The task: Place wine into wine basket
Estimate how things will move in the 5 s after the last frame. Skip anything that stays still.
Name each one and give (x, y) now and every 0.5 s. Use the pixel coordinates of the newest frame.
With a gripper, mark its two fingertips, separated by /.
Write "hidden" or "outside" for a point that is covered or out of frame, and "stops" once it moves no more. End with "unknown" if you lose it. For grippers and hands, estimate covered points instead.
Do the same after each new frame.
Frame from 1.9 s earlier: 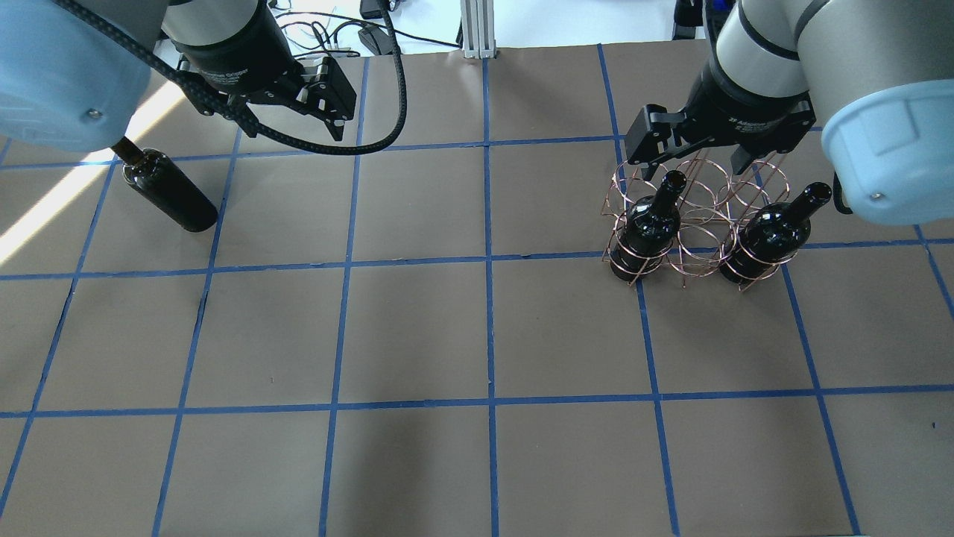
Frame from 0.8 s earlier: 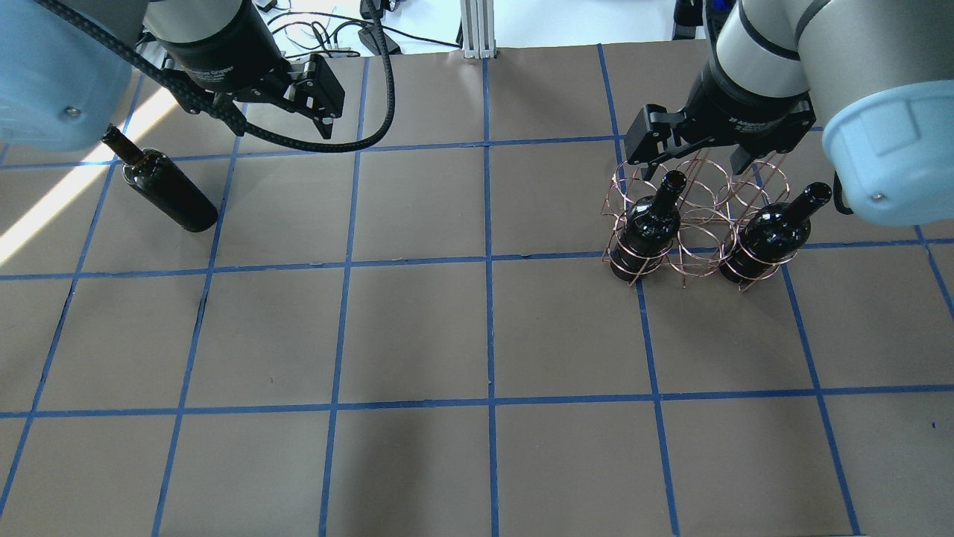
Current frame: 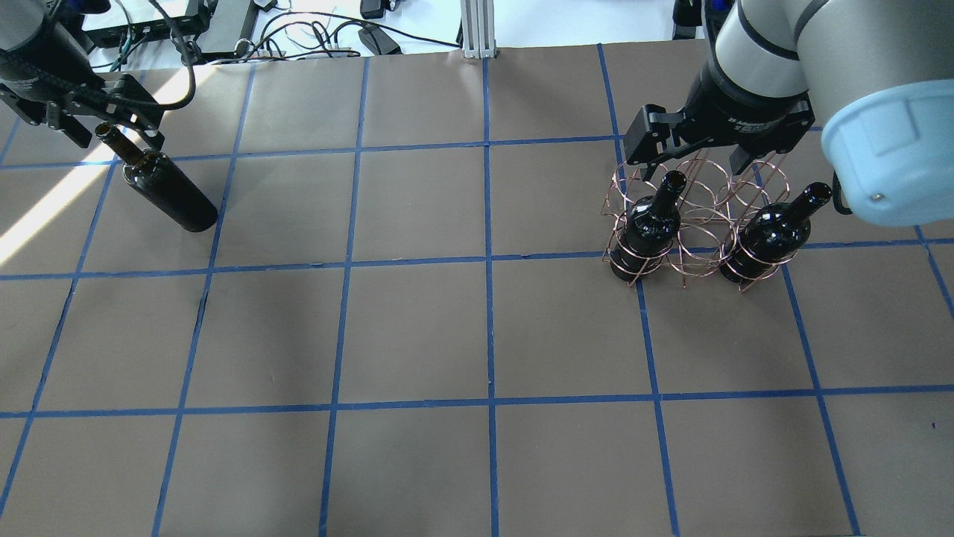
robot's left gripper: (92, 139)/(161, 142) (74, 105)/(136, 111) (91, 111)/(149, 116) (107, 125)/(154, 129) (129, 128)/(132, 128) (125, 123)/(126, 123) (119, 123)/(133, 124) (104, 122)/(146, 125) (103, 134)/(144, 137) (111, 140)/(137, 141) (115, 141)/(135, 142)

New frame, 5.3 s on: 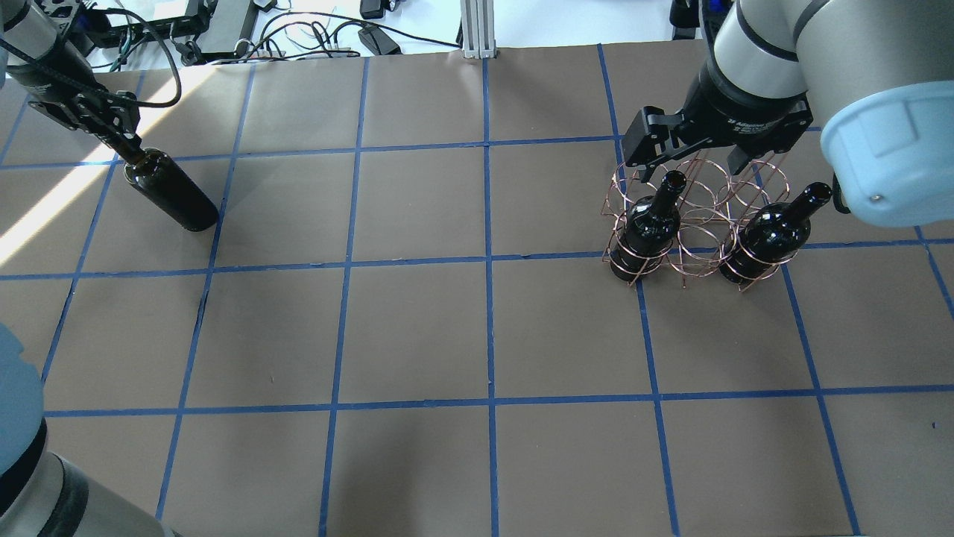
dark wine bottle: (165, 185) (202, 212) (265, 236) (368, 262) (432, 286) (450, 295) (465, 303) stops
robot's left gripper: (117, 139)/(137, 141) (148, 155)/(169, 154) (217, 202)/(241, 198) (351, 230)/(374, 223) (420, 262)/(443, 252) (435, 271)/(457, 261) (434, 279)/(471, 264) (421, 248)/(488, 219) (377, 170)/(454, 146) (240, 137)/(325, 135) (165, 119)/(248, 129)
robot's right gripper: (647, 173)/(730, 167) (647, 174)/(730, 167) (647, 174)/(730, 167) (648, 174)/(731, 167) (648, 174)/(731, 166) (649, 174)/(733, 166) (652, 168)/(736, 160) (652, 163)/(738, 155) (654, 165)/(740, 156) (634, 180)/(719, 172) (506, 219)/(588, 221)

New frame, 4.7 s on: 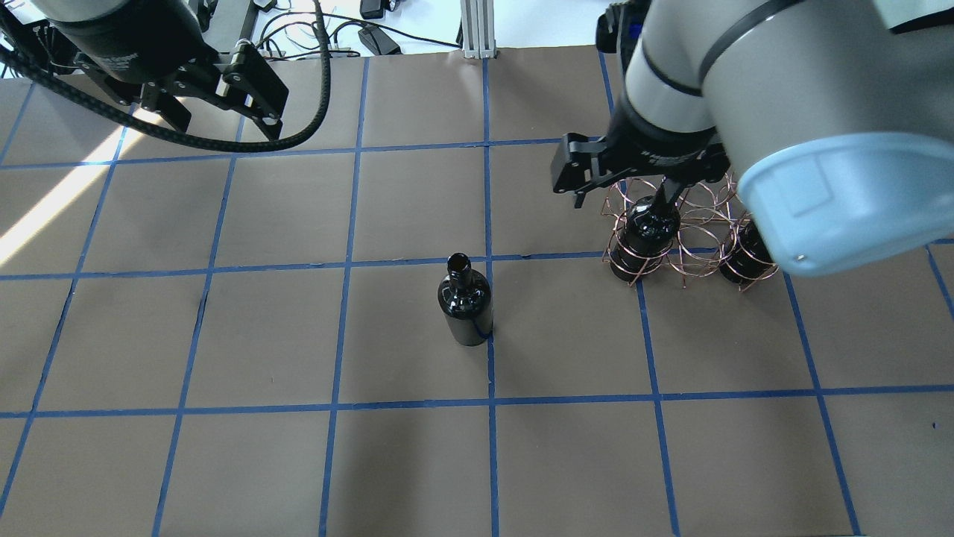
dark wine bottle: (465, 303) (465, 303) hidden (465, 303) (465, 303) (466, 301) (499, 290) (572, 270) (677, 248) (738, 221) (729, 188)
robot's left gripper: (195, 126)/(279, 133) (160, 122)/(243, 132) (159, 134)/(242, 143) (161, 137)/(244, 146) (162, 137)/(245, 146) (162, 138)/(244, 147) (160, 138)/(243, 146) (161, 138)/(245, 136) stops
robot's right gripper: (581, 198)/(666, 194) (450, 236)/(529, 238) (415, 259)/(488, 257) (424, 265)/(494, 263) (436, 274)/(492, 271) (454, 275)/(478, 274) (462, 256)/(487, 256) (567, 236)/(597, 235) (704, 233)/(736, 228) (762, 166)/(794, 159) (748, 137)/(778, 131)

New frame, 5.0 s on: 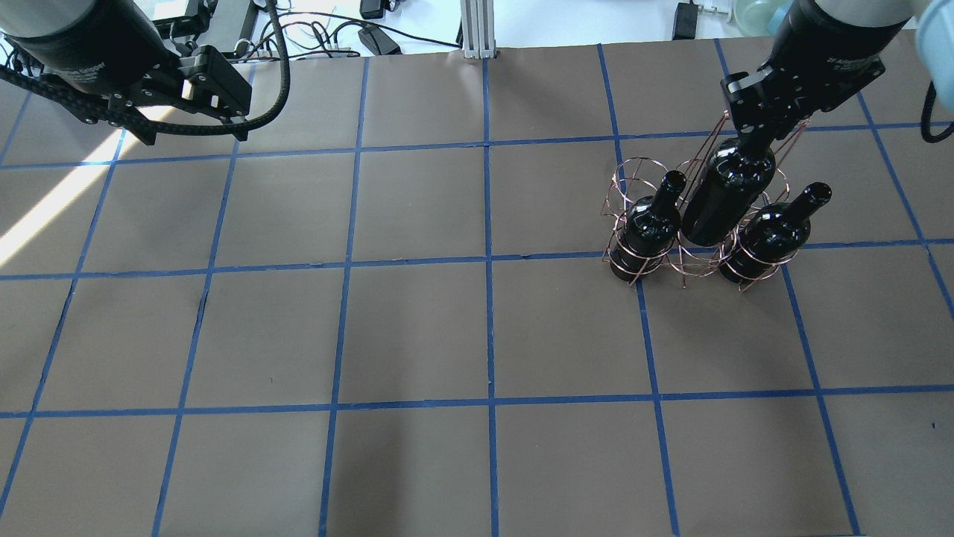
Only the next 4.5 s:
dark wine bottle: (729, 188) (732, 184) (730, 192) (721, 205) (710, 223) (711, 233) stops
robot's right gripper: (748, 137)/(778, 131) (752, 133)/(780, 127) (749, 142)/(776, 136) (738, 157)/(764, 151) (723, 181)/(747, 175) (717, 163)/(764, 152) (713, 97)/(797, 78) (662, 104)/(754, 86) (652, 114)/(743, 96) (655, 129)/(746, 112)

